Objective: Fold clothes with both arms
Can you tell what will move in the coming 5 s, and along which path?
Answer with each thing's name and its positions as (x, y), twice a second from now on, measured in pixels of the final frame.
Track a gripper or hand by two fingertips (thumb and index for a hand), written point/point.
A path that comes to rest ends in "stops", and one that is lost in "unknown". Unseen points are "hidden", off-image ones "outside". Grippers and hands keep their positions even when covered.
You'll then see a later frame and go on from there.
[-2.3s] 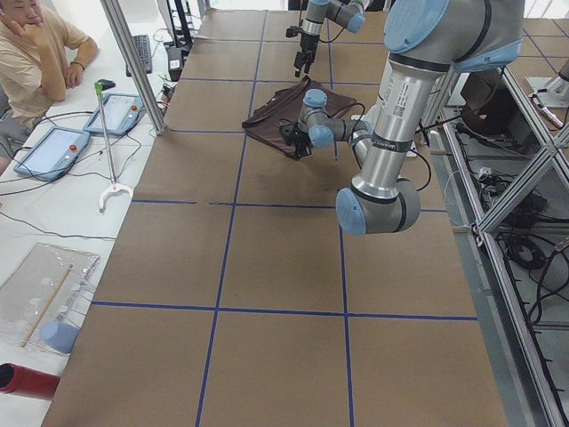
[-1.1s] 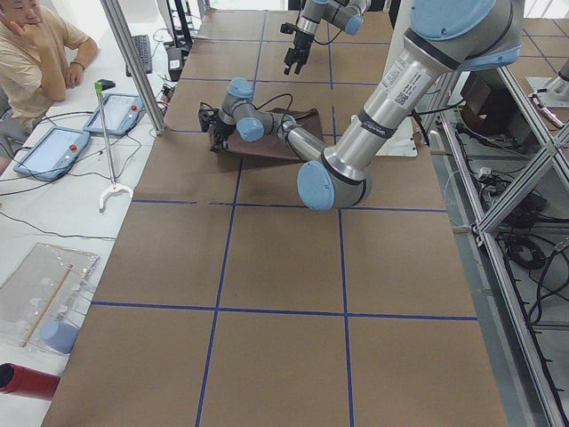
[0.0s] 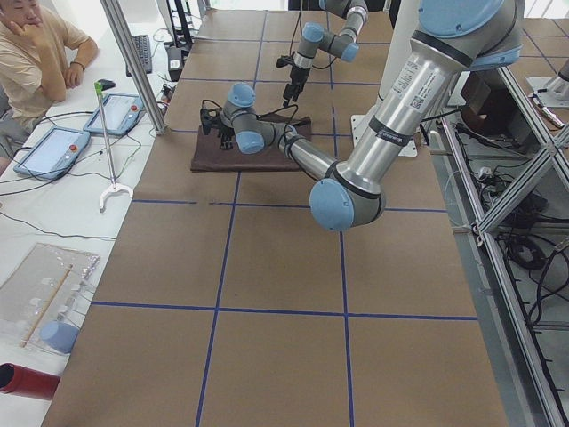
robot's right gripper: (287, 110)/(294, 104) (295, 120)/(299, 109) (298, 123)/(300, 110) (298, 124)/(300, 111) (300, 123)/(300, 110) (302, 107)/(301, 95) (296, 113)/(300, 102) (293, 120)/(299, 114) (295, 123)/(302, 117) (299, 125)/(307, 119) (300, 126)/(307, 121)

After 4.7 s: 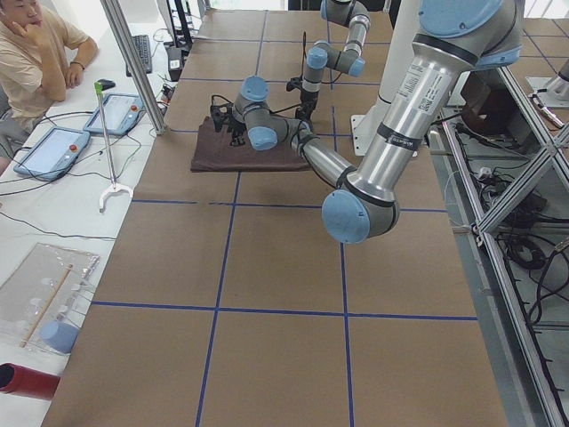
robot's left gripper: (232, 144)/(229, 132) (232, 144)/(229, 132) (232, 145)/(229, 133) (232, 147)/(229, 134) (232, 147)/(229, 135) (232, 148)/(229, 135) (232, 147)/(229, 135) (232, 147)/(229, 134) (235, 144)/(231, 132) (280, 150)/(275, 139) (311, 163)/(305, 153)

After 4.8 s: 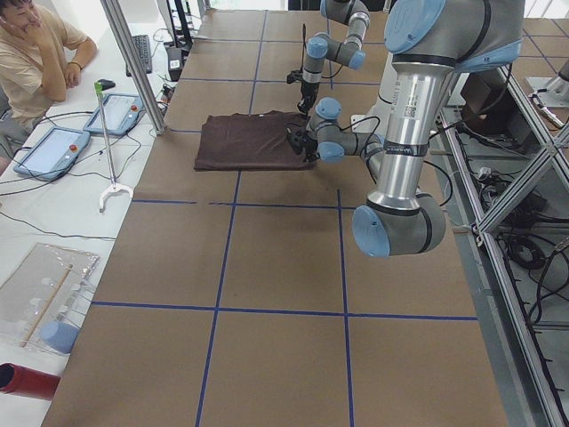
dark brown shirt: (255, 141) (256, 141) (258, 140) (259, 140) (260, 137) stops
robot's left gripper: (302, 159)/(296, 149) (318, 167)/(311, 158) (317, 166)/(313, 160) (316, 150)/(316, 150) (328, 129)/(328, 129) (304, 116)/(304, 116) (270, 122)/(270, 122) (220, 141)/(218, 130) (222, 147)/(220, 127) (233, 149)/(232, 128) (242, 150)/(241, 138)
robot's right gripper: (305, 118)/(305, 118) (305, 118)/(305, 118) (305, 118)/(305, 118) (309, 114)/(310, 114) (321, 96)/(321, 96) (292, 89)/(292, 89) (263, 97)/(263, 96) (220, 105)/(228, 104) (212, 96)/(228, 94) (224, 101)/(239, 97) (241, 104)/(249, 102)

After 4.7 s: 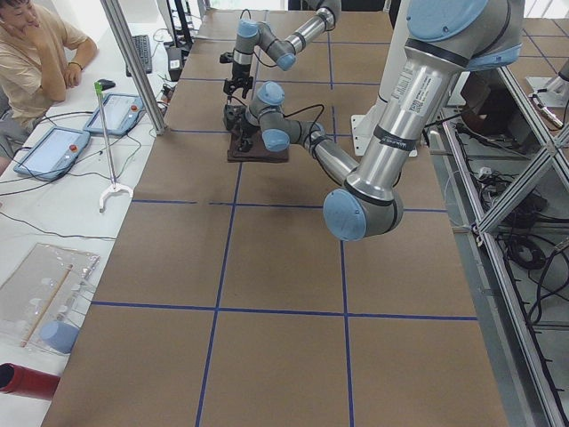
robot's left gripper: (238, 149)/(236, 129) (243, 146)/(243, 142) (246, 142)/(246, 142) (246, 143)/(246, 143) (246, 143)/(246, 143) (246, 143)/(246, 143) (245, 159)/(245, 159) (229, 196)/(229, 196) (217, 229)/(217, 228) (237, 271)/(246, 252) (251, 281)/(260, 250)
robot's right gripper: (230, 102)/(243, 98) (250, 110)/(255, 108) (265, 124)/(265, 124) (253, 134)/(253, 134) (235, 134)/(235, 134) (211, 110)/(211, 110) (217, 78)/(217, 78) (238, 40)/(238, 40) (256, 10)/(256, 10) (267, 6)/(268, 2) (273, 8)/(272, 1)

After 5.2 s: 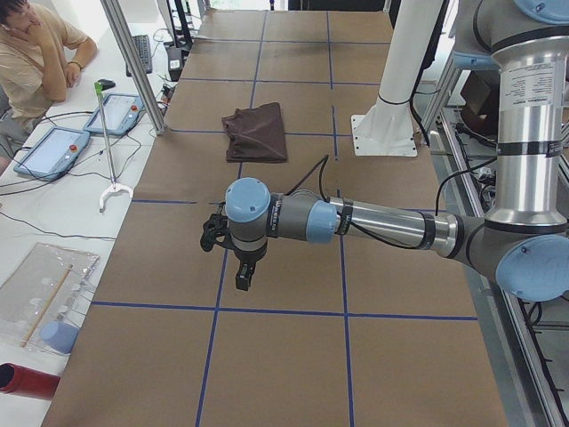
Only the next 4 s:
hand on the left: (17, 33)/(28, 22) (17, 33)/(28, 22) (17, 33)/(28, 22) (17, 33)/(28, 22) (17, 33)/(28, 22) (13, 32)/(20, 23) (11, 30)/(15, 22) (12, 26)/(19, 19) (12, 23)/(21, 18)
robot's left gripper: (247, 283)/(257, 253) (239, 288)/(251, 259) (245, 299)/(255, 269) (260, 314)/(266, 282) (259, 314)/(265, 283) (256, 310)/(264, 278) stops

